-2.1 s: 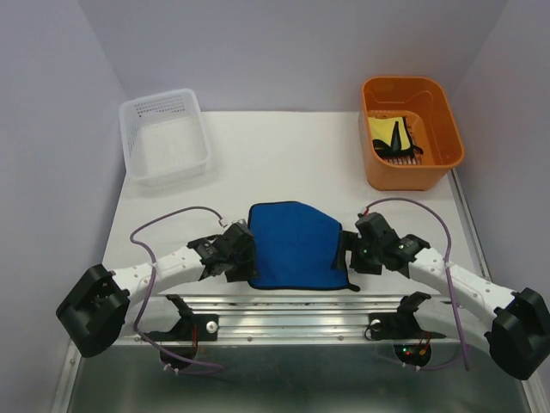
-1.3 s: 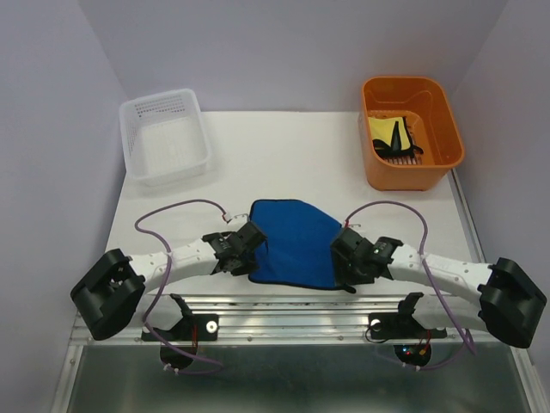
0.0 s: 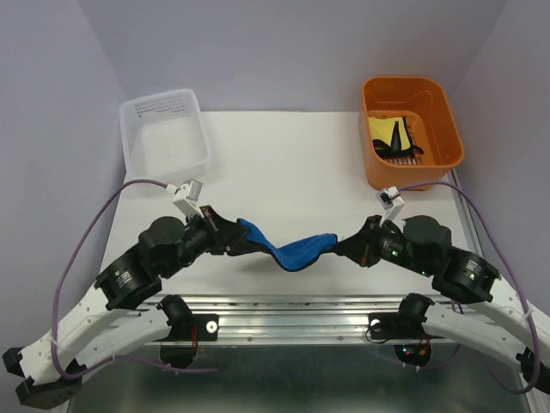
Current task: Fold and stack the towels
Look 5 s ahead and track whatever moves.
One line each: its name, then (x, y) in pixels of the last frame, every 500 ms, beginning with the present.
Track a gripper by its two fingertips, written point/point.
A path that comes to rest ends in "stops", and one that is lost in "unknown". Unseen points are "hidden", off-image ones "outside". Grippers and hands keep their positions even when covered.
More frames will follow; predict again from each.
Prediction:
blue towel with black trim: (288, 249) (282, 245) (280, 211) (279, 207) (281, 218) stops
robot's left gripper: (250, 227)/(250, 227) (255, 218)/(255, 218) (243, 180)/(243, 180) (242, 182)/(242, 182) (238, 211)/(238, 211) (235, 217)/(235, 217) (229, 225)/(235, 222) (219, 223)/(241, 213) (229, 219)/(241, 214) (233, 214)/(241, 211) (237, 215)/(242, 213)
robot's right gripper: (332, 244)/(332, 244) (330, 226)/(330, 226) (328, 185)/(328, 185) (321, 188)/(321, 188) (330, 218)/(330, 218) (324, 235)/(324, 235) (322, 236)/(323, 237) (318, 235)/(331, 238) (315, 225)/(323, 226) (316, 219)/(326, 220) (323, 226)/(326, 226)

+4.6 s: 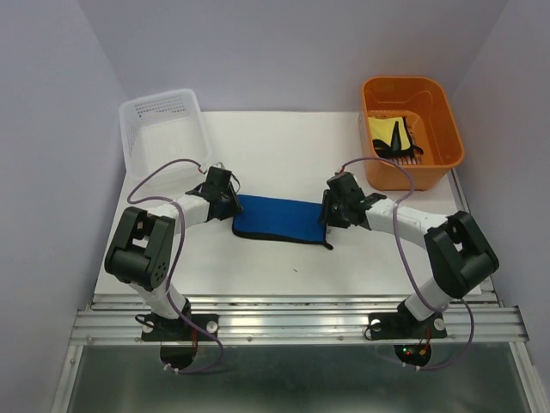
blue towel with black trim: (279, 220) (283, 222) (288, 224) (289, 227) (284, 229) (281, 230) stops
robot's left gripper: (234, 214)/(241, 211) (240, 215)/(244, 214) (254, 222)/(256, 221) (262, 223)/(264, 222) (264, 226)/(265, 225) (264, 226)/(265, 225) (257, 228)/(266, 224) (243, 230)/(261, 223) (243, 239)/(267, 232) (250, 236)/(269, 233) (254, 237)/(259, 236)
robot's right gripper: (319, 221)/(329, 223) (325, 226)/(325, 226) (332, 220)/(332, 220) (307, 217)/(307, 217) (276, 220)/(276, 220) (263, 221)/(263, 221) (264, 221)/(265, 221) (252, 217)/(267, 219) (262, 200)/(286, 198) (278, 211)/(304, 210) (283, 212)/(308, 210)

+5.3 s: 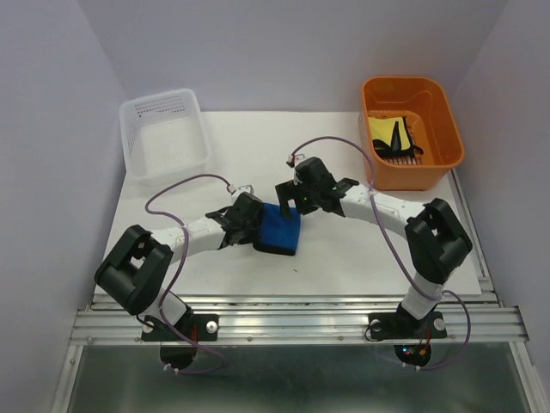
blue towel with black trim: (278, 229) (280, 229) (283, 226) (284, 227) (302, 211) (340, 155) (368, 113) (377, 114) (380, 119) (388, 132) (388, 135)
robot's left gripper: (256, 236)/(256, 236) (259, 235)/(259, 235) (262, 231)/(262, 231) (262, 228)/(262, 228) (246, 225)/(273, 223) (233, 208)/(261, 204) (223, 208)/(250, 201) (220, 211)/(247, 205) stops
robot's right gripper: (283, 212)/(306, 203) (283, 210)/(301, 199) (284, 213)/(298, 205) (294, 213)/(296, 213) (311, 194)/(311, 194) (347, 136)/(347, 136) (385, 97)/(385, 97) (400, 110)/(400, 110) (399, 120)/(399, 120) (399, 131)/(399, 131) (402, 135)/(402, 135)

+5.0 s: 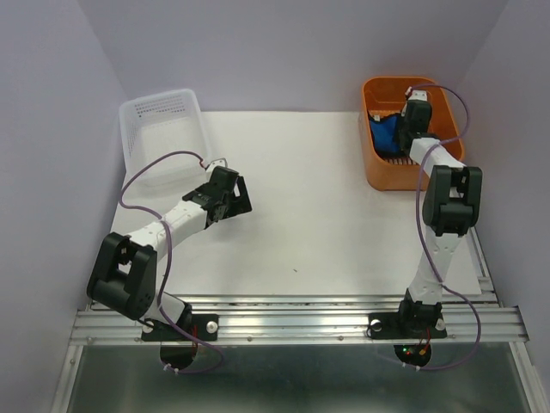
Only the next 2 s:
robot's left gripper: (219, 213)/(246, 207) (220, 213)/(247, 207) (220, 202)/(247, 194) (215, 191)/(241, 182) (200, 201)/(225, 188)
robot's right gripper: (402, 134)/(402, 134) (395, 133)/(414, 135) (405, 110)/(434, 117) (419, 156)/(447, 172) (418, 185)/(444, 204)

